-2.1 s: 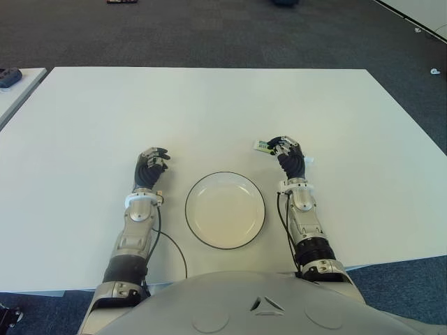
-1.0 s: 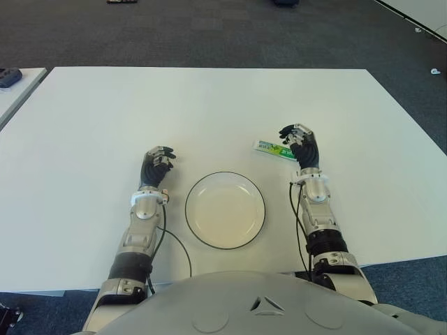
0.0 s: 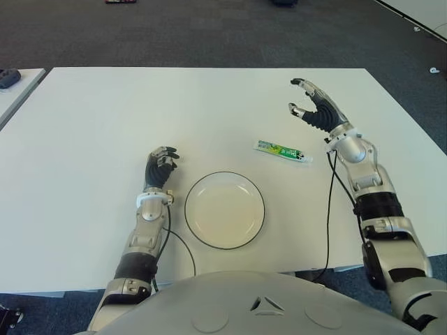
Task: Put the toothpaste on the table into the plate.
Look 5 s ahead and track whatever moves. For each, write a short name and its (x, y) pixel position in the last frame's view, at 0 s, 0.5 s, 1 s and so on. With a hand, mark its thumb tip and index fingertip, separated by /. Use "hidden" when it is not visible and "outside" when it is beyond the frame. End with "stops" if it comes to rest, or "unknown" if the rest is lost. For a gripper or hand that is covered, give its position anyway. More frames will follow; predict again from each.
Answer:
green and white toothpaste tube: (283, 151) (283, 151) (283, 151) (283, 151) (280, 151) (277, 150) (274, 150) (262, 150) (257, 149) stops
left robot hand: (171, 160)/(177, 150) (171, 160)/(176, 150) (171, 161)/(176, 150) (170, 161)/(175, 151) (169, 162)/(174, 151) (168, 163)/(173, 152) (167, 164)/(172, 153) (167, 165)/(172, 154) stops
right robot hand: (290, 105)/(291, 82) (287, 112)/(285, 94) (286, 127)/(283, 111) (285, 141)/(282, 129) (282, 146)/(279, 134) (279, 150)/(276, 139) (274, 152)/(272, 138) (261, 154)/(260, 136) (255, 158)/(257, 137) (254, 160)/(256, 138) (253, 163)/(256, 141)

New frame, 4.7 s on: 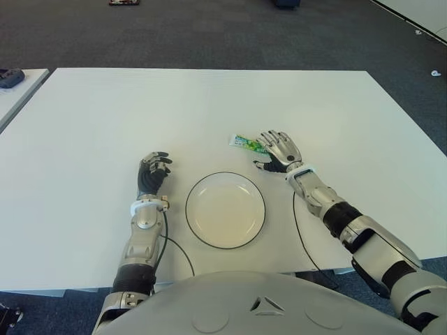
right robot hand: (254, 162)/(256, 140) (253, 165)/(255, 141) (253, 166)/(255, 142) (254, 164)/(255, 142) (262, 155)/(258, 134) (263, 152)/(257, 133) (261, 153)/(255, 136) (260, 152)/(253, 136) (260, 152)/(251, 136) (262, 151)/(252, 135) (264, 147)/(256, 136)

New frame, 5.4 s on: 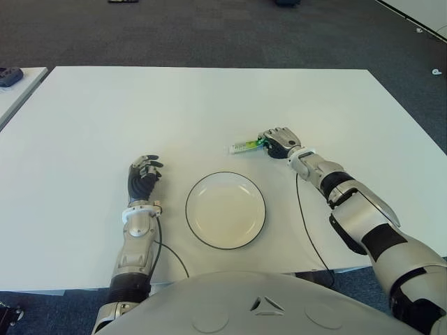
green and white toothpaste tube: (256, 144) (258, 144) (258, 144) (252, 126) (243, 122) (234, 138) (228, 168) (226, 184) (224, 195) (223, 206) (220, 211)
right robot hand: (265, 143)/(259, 138) (266, 142)/(261, 137) (266, 142)/(261, 137) (258, 126)/(253, 119) (251, 122)/(244, 113) (243, 137)/(232, 128) (238, 162)/(225, 155) (235, 176)/(222, 169) (233, 186)/(221, 181) (232, 197)/(219, 192) (232, 210)/(211, 193)

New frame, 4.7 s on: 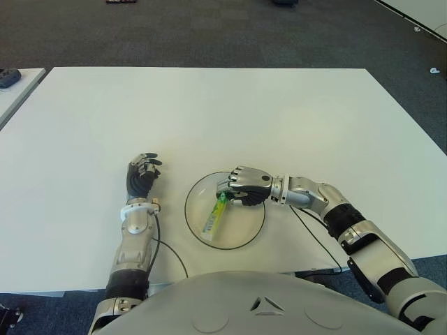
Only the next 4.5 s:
left robot hand: (153, 167)/(157, 155) (154, 167)/(159, 155) (154, 167)/(159, 155) (154, 166)/(159, 155) (154, 166)/(159, 155) (156, 163)/(161, 152) (156, 163)/(161, 151) (156, 160)/(160, 149) stops
right robot hand: (230, 201)/(217, 195) (233, 216)/(207, 191) (235, 222)/(207, 190) (229, 189)/(207, 146) (229, 153)/(214, 97) (248, 128)/(251, 84) (259, 133)/(272, 103) (260, 142)/(272, 124) (276, 142)/(275, 131) (272, 152)/(265, 148)

